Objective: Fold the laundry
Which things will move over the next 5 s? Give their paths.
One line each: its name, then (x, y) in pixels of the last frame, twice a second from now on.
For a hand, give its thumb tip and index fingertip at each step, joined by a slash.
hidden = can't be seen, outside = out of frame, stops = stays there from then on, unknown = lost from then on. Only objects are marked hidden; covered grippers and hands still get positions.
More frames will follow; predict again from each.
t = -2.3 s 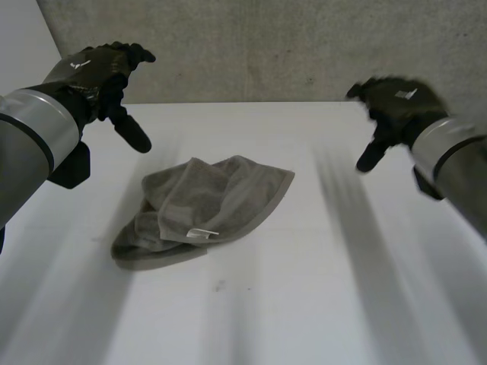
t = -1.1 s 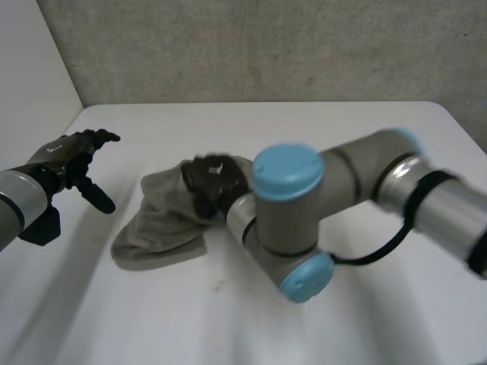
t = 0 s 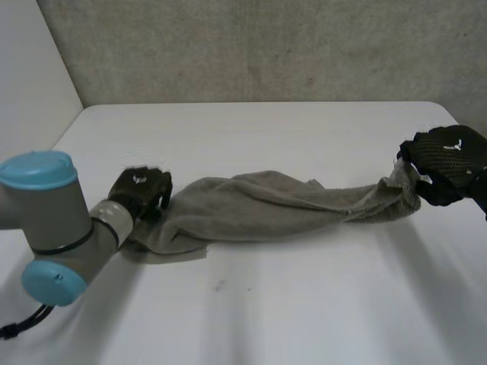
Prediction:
gray towel: (263, 211) (321, 161) (329, 157) (318, 124) (291, 86) (264, 49) (248, 92) (253, 191) stops
left robot hand: (154, 218)/(165, 204) (160, 98)/(168, 57) (221, 198)/(232, 130) (248, 228)/(256, 164) outside outside outside (150, 230)/(166, 189) (151, 233)/(169, 189) (142, 230)/(156, 184) (134, 231)/(148, 184)
right robot hand: (420, 190)/(402, 158) (413, 38)/(408, 15) (380, 35)/(388, 15) outside outside outside outside (366, 229)/(347, 195) (373, 259)/(355, 214) (368, 244)/(359, 210) (372, 238)/(361, 219)

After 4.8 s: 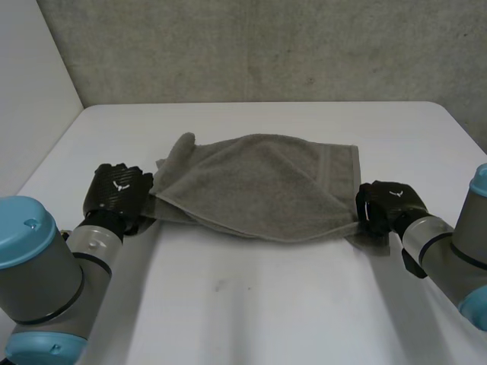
gray towel: (256, 190) (256, 192) (256, 192) (258, 196) (256, 197) (256, 196) (259, 190) (278, 181) (268, 69) (248, 88) (254, 205)
left robot hand: (135, 230)/(149, 182) (132, 232)/(147, 186) (127, 235)/(144, 185) (123, 249)/(146, 186) (123, 238)/(143, 194) (122, 227)/(138, 197) (110, 212)/(125, 185) (81, 138)/(98, 111) outside outside (105, 227)/(123, 195)
right robot hand: (370, 232)/(361, 214) (373, 244)/(363, 223) (376, 238)/(370, 216) (398, 230)/(381, 191) (397, 233)/(379, 194) (398, 231)/(379, 192) (408, 208)/(390, 168) (442, 144)/(410, 106) outside (422, 106)/(404, 81) (400, 219)/(371, 187)

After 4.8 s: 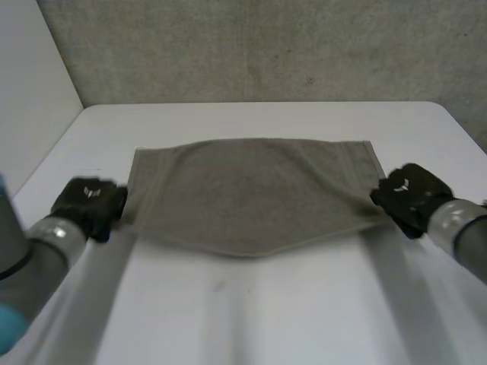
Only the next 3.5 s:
gray towel: (254, 192) (255, 224) (255, 217) (255, 211) (272, 214) (272, 211) (251, 226) (259, 231)
left robot hand: (103, 238)/(120, 207) (108, 211)/(127, 176) (114, 203)/(126, 149) (119, 198)/(125, 126) (119, 197)/(125, 125) (121, 198)/(127, 125) (153, 207)/(167, 132) (180, 254)/(198, 186)
right robot hand: (407, 232)/(374, 197) (389, 199)/(365, 171) (393, 214)/(373, 173) (397, 229)/(381, 187) (432, 219)/(415, 189) (295, 204)/(264, 166) (267, 231)/(232, 170) (337, 247)/(316, 205)

